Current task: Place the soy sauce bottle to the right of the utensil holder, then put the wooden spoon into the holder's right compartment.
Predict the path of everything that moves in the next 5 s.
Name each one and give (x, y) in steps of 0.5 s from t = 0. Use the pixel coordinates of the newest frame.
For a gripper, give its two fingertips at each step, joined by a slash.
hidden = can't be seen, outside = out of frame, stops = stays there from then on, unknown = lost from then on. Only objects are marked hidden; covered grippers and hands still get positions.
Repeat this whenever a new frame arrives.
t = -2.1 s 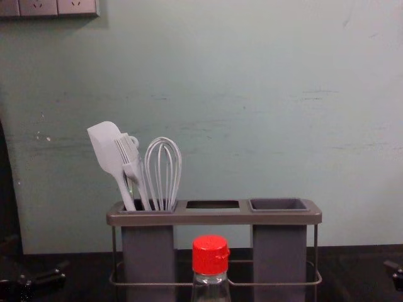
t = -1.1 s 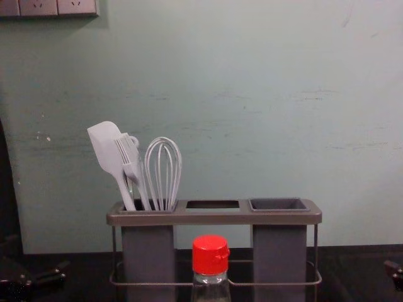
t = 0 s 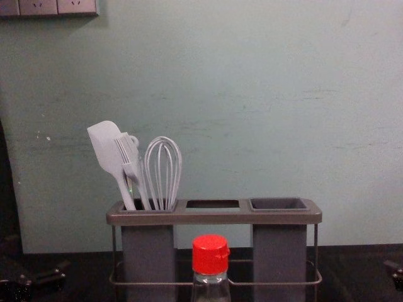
robot's right gripper: (390, 269)/outside (392, 260)/outside outside outside (372, 299)/(395, 248) outside/(327, 252) (242, 298)/(266, 250) (208, 277)/(237, 235) (182, 274)/(217, 238) (168, 270)/(205, 236) (168, 270)/(206, 237)

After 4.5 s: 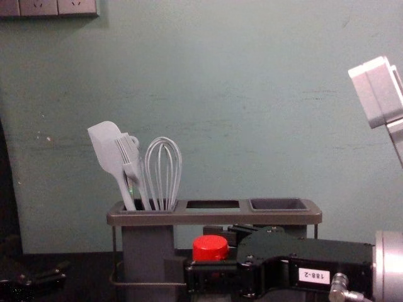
soy sauce bottle with red cap: (211, 271) (211, 271) (212, 270) (215, 266) (234, 253) (338, 248) (383, 262) (399, 262) (390, 250) (376, 248) (363, 248)
robot's right gripper: (168, 270)/(205, 236) (168, 270)/(206, 237) (173, 263)/(199, 241) (180, 255)/(194, 242) (193, 221)/(207, 209) (297, 210)/(309, 196) (385, 209)/(398, 196) (395, 195)/outside (374, 195)/(386, 185) (350, 198)/(362, 189) (337, 198)/(349, 189)

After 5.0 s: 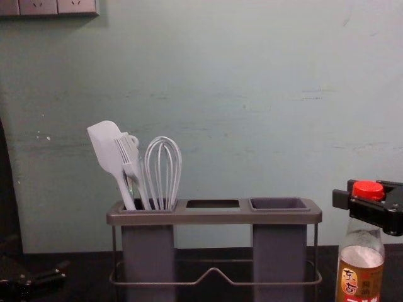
robot's right gripper: (337, 198)/(349, 189) (339, 204)/(351, 196) (342, 206)/(354, 198) (341, 206)/(355, 197) (333, 211)/(361, 192) (331, 212)/(364, 191) (339, 186)/(373, 163) (353, 151)/(389, 127) (314, 170)/(344, 134) (242, 240)/(268, 186) outside/(244, 267)

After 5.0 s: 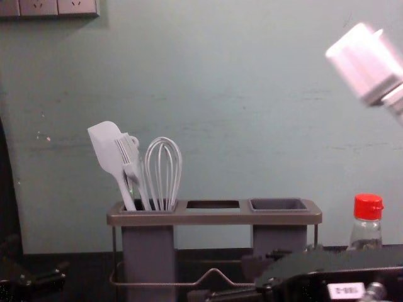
robot's right gripper: outside/(244, 267) outside outside outside outside outside outside outside outside outside outside/(224, 288)

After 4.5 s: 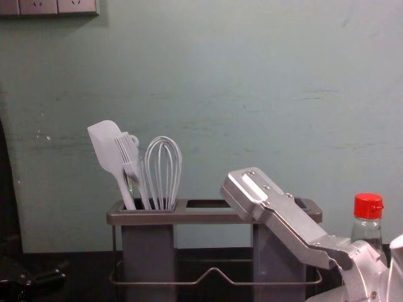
wooden spoon: hidden hidden hidden (307, 84) (280, 72) (262, 95) (258, 112) (257, 114) (256, 115) (255, 117) (256, 126)
robot's right gripper: outside outside/(224, 288) (209, 157)/(254, 133) (255, 27)/(300, 18) (241, 32)/(282, 24) (226, 63)/(265, 52) (223, 81)/(261, 71) (220, 94)/(258, 83) (224, 87)/(261, 76) (220, 88)/(257, 76) (220, 100)/(256, 88)

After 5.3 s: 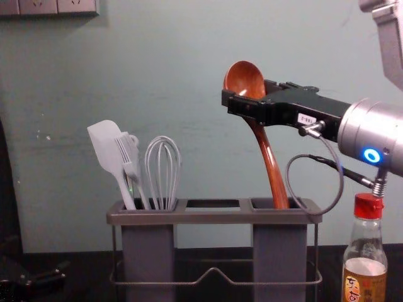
wooden spoon: (258, 126) (266, 135) (267, 170) (268, 190) (269, 196) (269, 198) (260, 200) stops
robot's right gripper: (226, 97)/(263, 87) (240, 105)/(278, 95) (248, 142)/(284, 131) (248, 165)/(285, 153) (251, 170)/(288, 157) (250, 171)/(287, 158) (247, 172)/(291, 157) (248, 152)/(294, 135) (268, 133)/(318, 115) (308, 153)/(364, 133) (358, 219)/outside

